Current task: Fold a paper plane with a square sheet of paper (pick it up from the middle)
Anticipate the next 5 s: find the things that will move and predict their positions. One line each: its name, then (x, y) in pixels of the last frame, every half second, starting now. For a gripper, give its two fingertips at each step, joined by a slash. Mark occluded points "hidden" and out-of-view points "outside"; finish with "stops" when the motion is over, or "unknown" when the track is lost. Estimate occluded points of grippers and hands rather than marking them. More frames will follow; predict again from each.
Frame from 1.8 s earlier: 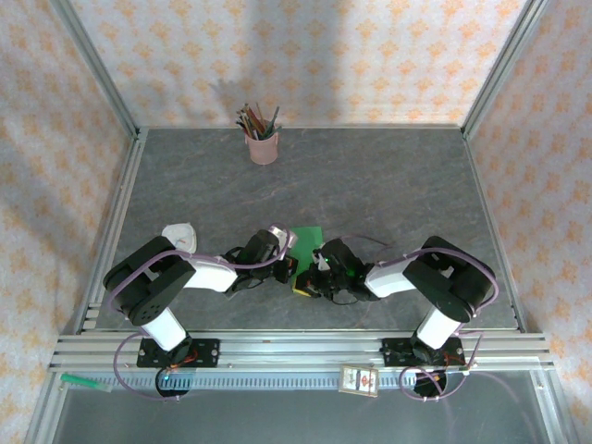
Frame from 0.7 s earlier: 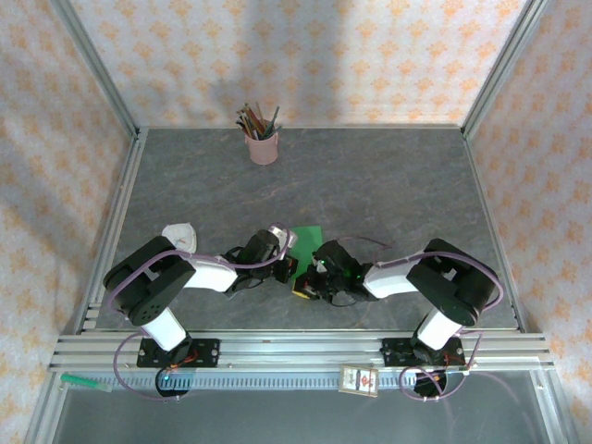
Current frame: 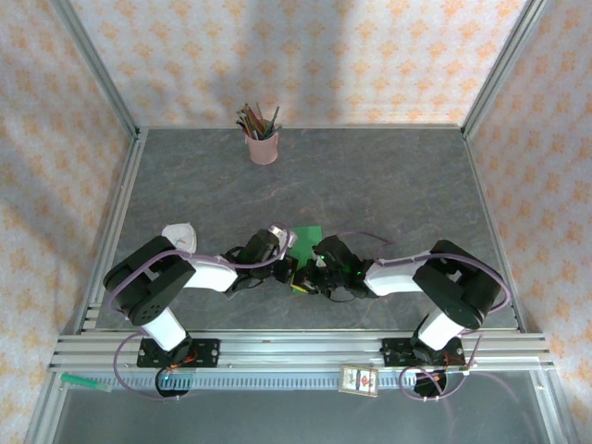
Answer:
robot's right gripper: (292, 283)/(292, 283) (296, 281)/(296, 281) (299, 279)/(299, 279) (302, 270)/(302, 270) (306, 267)/(306, 267) (309, 266)/(309, 266) (312, 259)/(312, 259) (316, 258)/(316, 258) (319, 254)/(319, 254) (322, 250)/(322, 250) (305, 264)/(305, 264)

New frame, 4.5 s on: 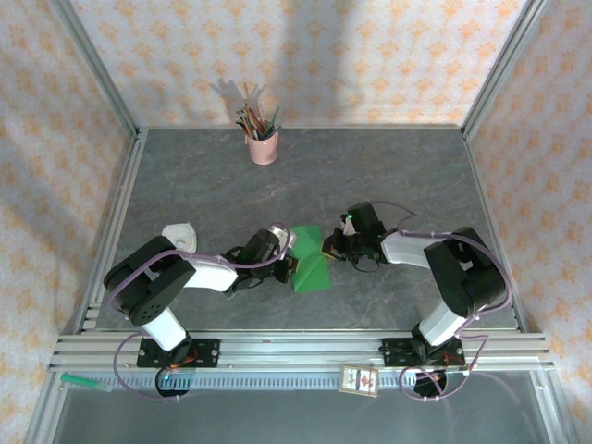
robot's left gripper: (296, 263)/(297, 263) (296, 263)/(297, 263) (296, 262)/(297, 263) (295, 261)/(299, 263) (295, 264)/(300, 266) (303, 282)/(303, 282) (305, 280)/(305, 280) (303, 283)/(303, 283) (293, 292)/(294, 292) (303, 276)/(304, 276) (301, 281)/(302, 281)
robot's right gripper: (322, 250)/(322, 250) (305, 264)/(305, 264) (304, 267)/(304, 267) stops

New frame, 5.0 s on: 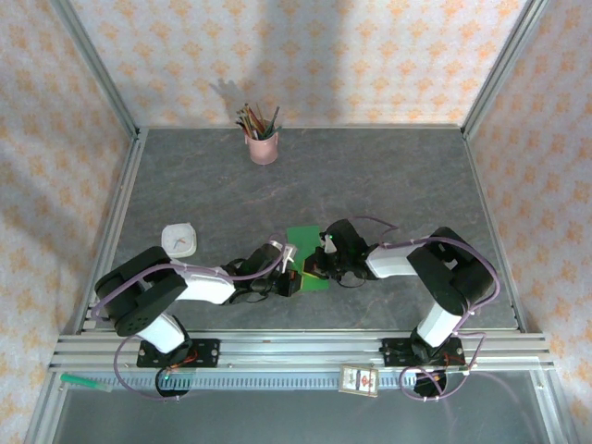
robot's left gripper: (301, 281)/(302, 281) (300, 281)/(301, 281) (300, 281)/(301, 281) (299, 281)/(300, 281) (299, 281)/(299, 281) (298, 280)/(298, 280) (298, 275)/(301, 275) (303, 254)/(304, 254) (300, 260)/(300, 260) stops
robot's right gripper: (304, 270)/(304, 270) (304, 267)/(304, 267) (303, 267)/(303, 267) (308, 267)/(309, 267) (315, 260)/(316, 260) (323, 252)/(323, 252) (333, 235)/(335, 236) (320, 257)/(330, 259) (312, 281)/(324, 284) (310, 280)/(322, 283) (307, 276)/(319, 279)

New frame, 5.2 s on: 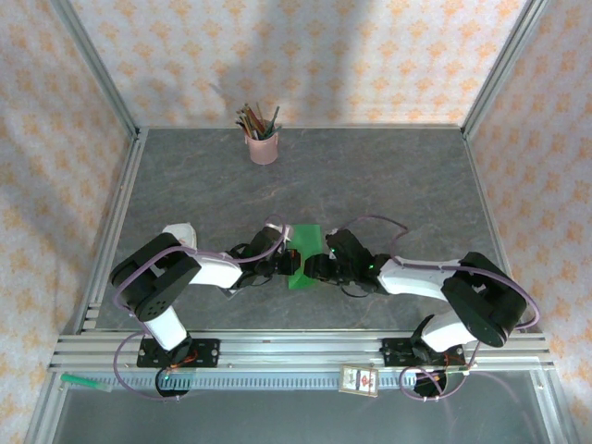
green folded paper: (305, 255) (305, 255) (305, 255) (304, 253) (339, 210) (303, 253) stops
robot's left gripper: (300, 260)/(300, 260) (300, 260)/(300, 260) (300, 260)/(300, 260) (300, 249)/(311, 249) (276, 213)/(289, 211) (254, 227)/(267, 224) (273, 234)/(282, 230) (297, 228)/(305, 225) (299, 232)/(308, 230) stops
robot's right gripper: (306, 269)/(318, 272) (311, 273)/(320, 276) (316, 274)/(317, 274) (320, 270)/(320, 270) (332, 236)/(332, 236) (305, 272)/(306, 272) (300, 280)/(303, 278) (295, 276)/(297, 275) (293, 276)/(297, 274) (296, 277)/(300, 276) (300, 267)/(301, 266)

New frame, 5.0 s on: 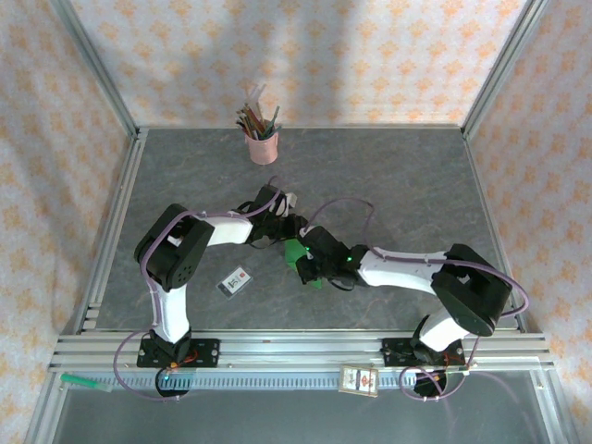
robot's right gripper: (300, 266)/(301, 266) (306, 260)/(307, 260) (309, 261)/(309, 261) (310, 262)/(310, 261) stops

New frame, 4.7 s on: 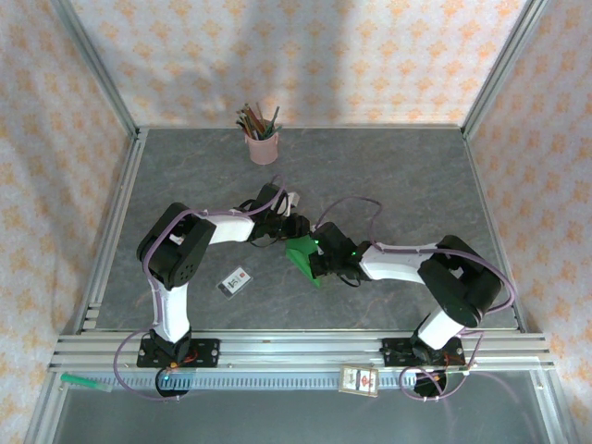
green folded paper: (303, 252) (303, 252) (303, 252) (303, 250) (303, 250) (302, 246) (300, 241) stops
robot's left gripper: (302, 231)/(309, 230) (302, 231)/(309, 230) (302, 231)/(309, 230) (302, 231)/(309, 230) (302, 230)/(310, 229) (293, 215)/(302, 214) (276, 248)/(280, 246) (297, 265)/(297, 265) (303, 265)/(303, 265) stops
robot's right gripper: (314, 262)/(315, 262) (314, 262)/(315, 261) (314, 262)/(314, 262) (313, 260)/(313, 260) (313, 260)/(313, 260) (313, 259)/(313, 259) (308, 252)/(308, 252) (304, 248)/(304, 248) stops

